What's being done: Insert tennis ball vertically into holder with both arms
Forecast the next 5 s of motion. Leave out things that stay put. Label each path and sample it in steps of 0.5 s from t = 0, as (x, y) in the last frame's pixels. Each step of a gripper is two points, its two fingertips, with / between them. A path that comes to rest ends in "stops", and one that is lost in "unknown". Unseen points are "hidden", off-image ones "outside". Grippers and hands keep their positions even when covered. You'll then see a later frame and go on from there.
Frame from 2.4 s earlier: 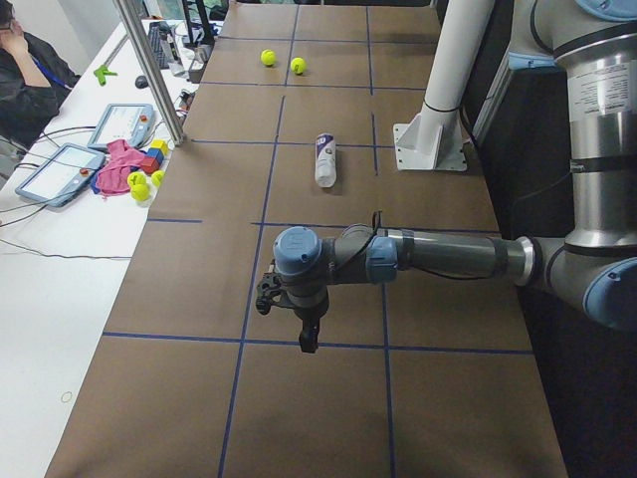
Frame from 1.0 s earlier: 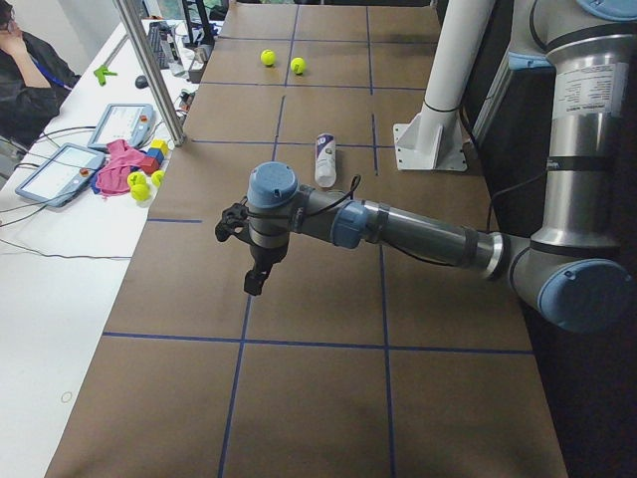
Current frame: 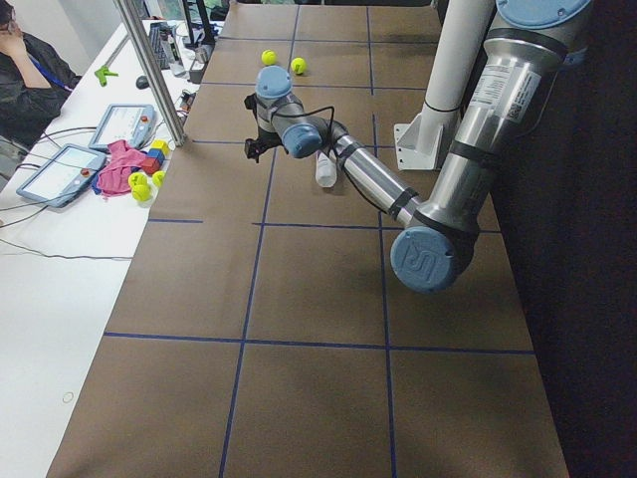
clear tennis ball can: (325, 160) (325, 160) (325, 160) (325, 160) (325, 160) (325, 160) (325, 160) (325, 160) (325, 156) (324, 150) (323, 144)
robot's left gripper: (256, 166)/(283, 157) (280, 143)/(305, 139) (301, 134)/(325, 133) (309, 131)/(332, 133) (311, 135)/(333, 137) (315, 140)/(337, 142) (316, 144)/(338, 146) (314, 149)/(336, 151) (315, 151)/(334, 153) (318, 152)/(331, 153) (316, 138)/(330, 139)

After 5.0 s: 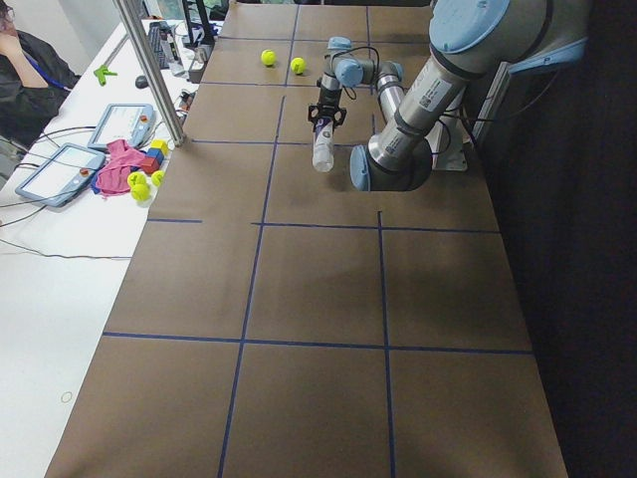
clear tennis ball can: (323, 144) (317, 112) (311, 107) (306, 104) (300, 100) (300, 113) (301, 121) stops
robot's left gripper: (316, 138)/(330, 140) (309, 101)/(323, 102) (304, 77)/(318, 76) (300, 70)/(314, 67) (292, 85)/(307, 82) (290, 100)/(304, 97) (294, 108)/(309, 105) stops
robot's right gripper: (333, 6)/outside (333, 6)/outside (333, 6)/outside (333, 6)/outside (332, 6)/outside (332, 6)/outside (332, 6)/outside (332, 6)/outside (330, 5)/outside (317, 7)/outside (305, 28)/(300, 20)

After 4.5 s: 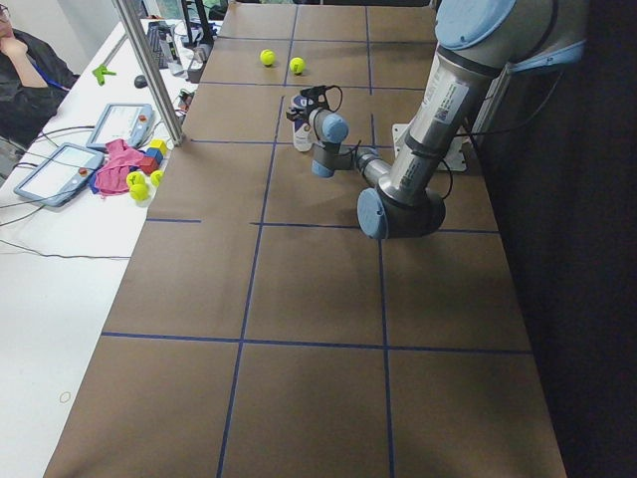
yellow tennis ball: (298, 66) (298, 66) (298, 66) (298, 66) (298, 66) (294, 64) (290, 62) (296, 66) (301, 71) (303, 89) (303, 114)
robot's right gripper: (318, 6)/outside (305, 27)/(301, 19) (301, 54)/(297, 44) (303, 65)/(298, 55) (303, 72)/(298, 63) (298, 72)/(295, 65) (293, 71)/(292, 65) (298, 68)/(299, 62) (303, 74)/(307, 69) (306, 90)/(310, 84) (309, 96)/(313, 89)

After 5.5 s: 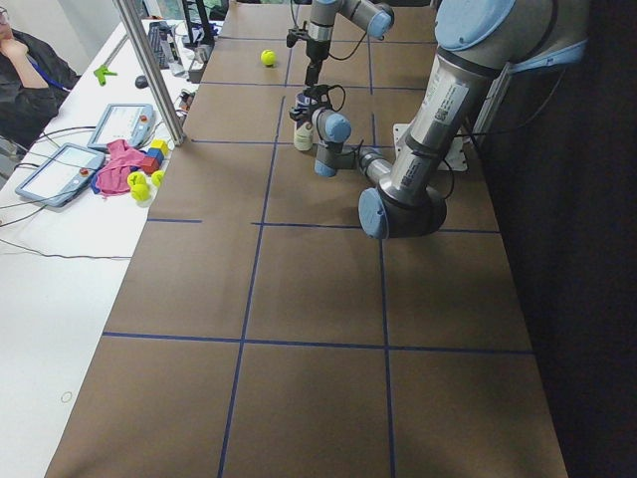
robot's right gripper: (310, 97)/(315, 87) (311, 97)/(315, 86) (299, 81)/(300, 70) (285, 58)/(283, 46) (274, 48)/(270, 36) (262, 49)/(256, 38) (264, 54)/(258, 43) (271, 61)/(264, 51) (276, 66)/(268, 55) (271, 65)/(266, 57) (266, 61)/(263, 54)

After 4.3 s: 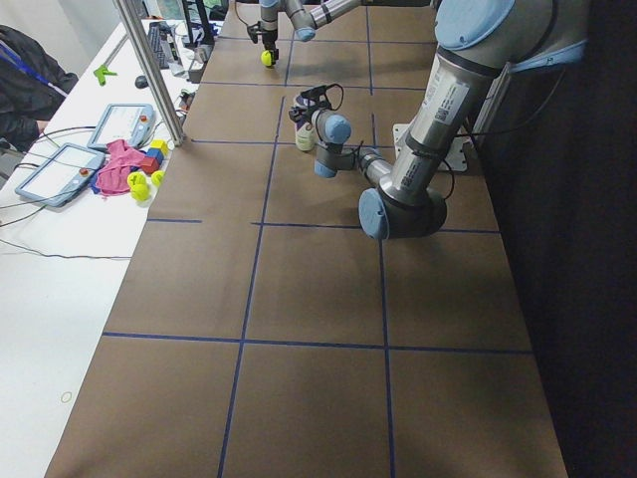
yellow tennis ball: (268, 58) (262, 53) (270, 54) (285, 60) (298, 69) (304, 77) (307, 85) (305, 93) (304, 102) (304, 113) (304, 124)
robot's right gripper: (274, 66)/(268, 57) (267, 63)/(263, 55) (272, 61)/(270, 55) (288, 70)/(290, 63) (301, 78)/(304, 71) (309, 89)/(312, 81) (311, 93)/(314, 86) (309, 95)/(313, 86) (308, 95)/(312, 85) (308, 93)/(312, 82) (298, 77)/(300, 66)

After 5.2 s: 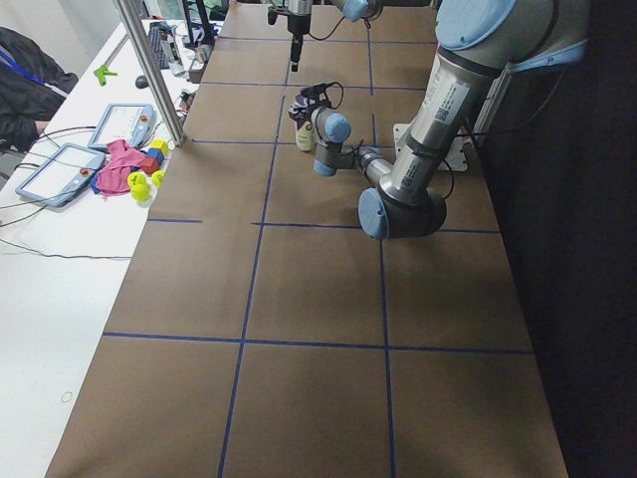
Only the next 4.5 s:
robot's left gripper: (292, 107)/(311, 101) (290, 96)/(310, 89) (272, 90)/(292, 82) (246, 111)/(266, 102) (227, 137)/(248, 128) (215, 169)/(237, 162) (225, 225)/(245, 211) (248, 277)/(260, 250) (283, 335)/(290, 301) (298, 352)/(302, 316)
robot's right gripper: (294, 71)/(296, 60) (290, 63)/(290, 52) (287, 51)/(284, 39) (290, 27)/(285, 17) (301, 7)/outside (311, 2)/outside (318, 4)/outside stops

